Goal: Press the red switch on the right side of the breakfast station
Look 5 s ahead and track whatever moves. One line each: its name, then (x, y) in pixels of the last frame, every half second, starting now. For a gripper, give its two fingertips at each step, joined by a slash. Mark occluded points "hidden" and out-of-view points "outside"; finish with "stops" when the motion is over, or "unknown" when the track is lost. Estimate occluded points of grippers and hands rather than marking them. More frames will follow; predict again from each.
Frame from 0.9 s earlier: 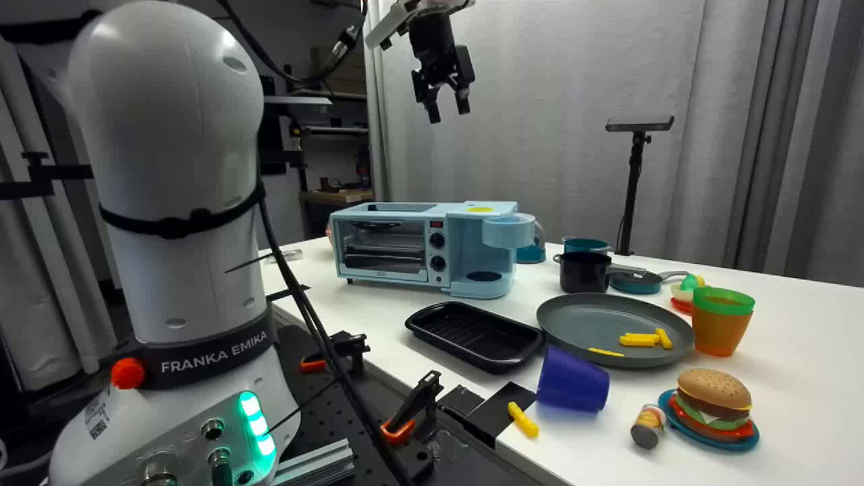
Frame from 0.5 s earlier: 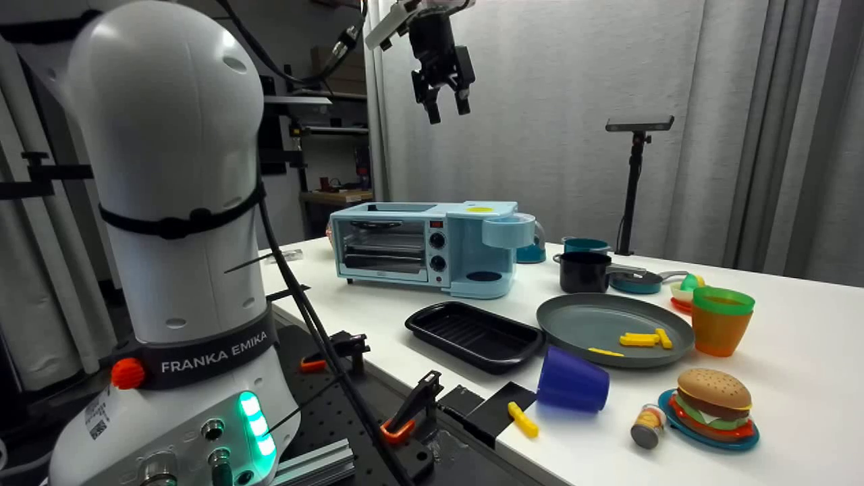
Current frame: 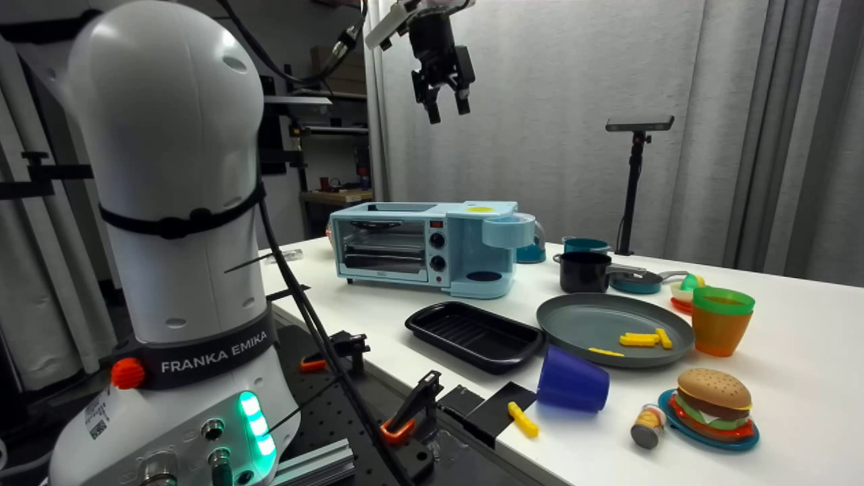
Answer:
gripper: (465, 113)/(438, 123) (462, 124)/(442, 131) (455, 143)/(451, 144) (461, 163)/(461, 163) (474, 189)/(474, 189) (459, 207)/(459, 207) (433, 205)/(432, 205) (421, 214)/(421, 214) (419, 224)/(419, 224) (423, 233)/(423, 233) (428, 231)/(428, 231)

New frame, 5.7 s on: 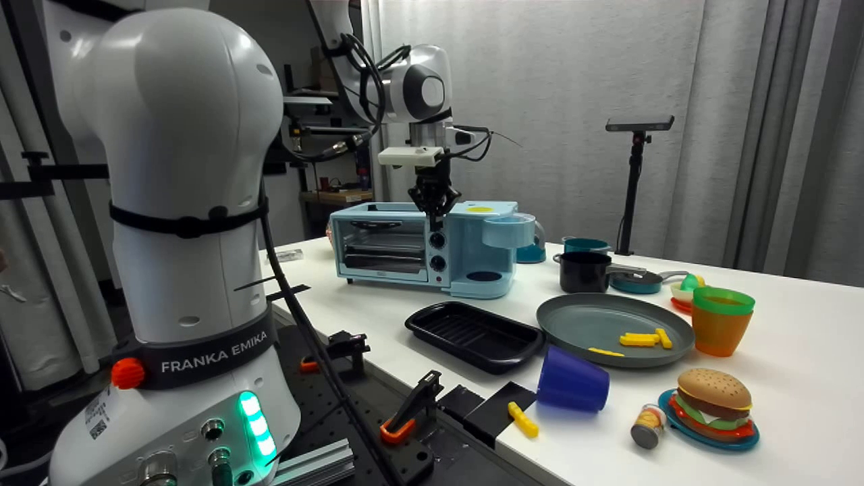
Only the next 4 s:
gripper: (436, 231)/(436, 231) (436, 231)/(436, 231) (446, 227)/(446, 227) (456, 221)/(455, 221) (441, 235)/(441, 235) (434, 229)/(433, 229) (437, 197)/(436, 197) (443, 170)/(442, 170) (445, 163)/(437, 164)

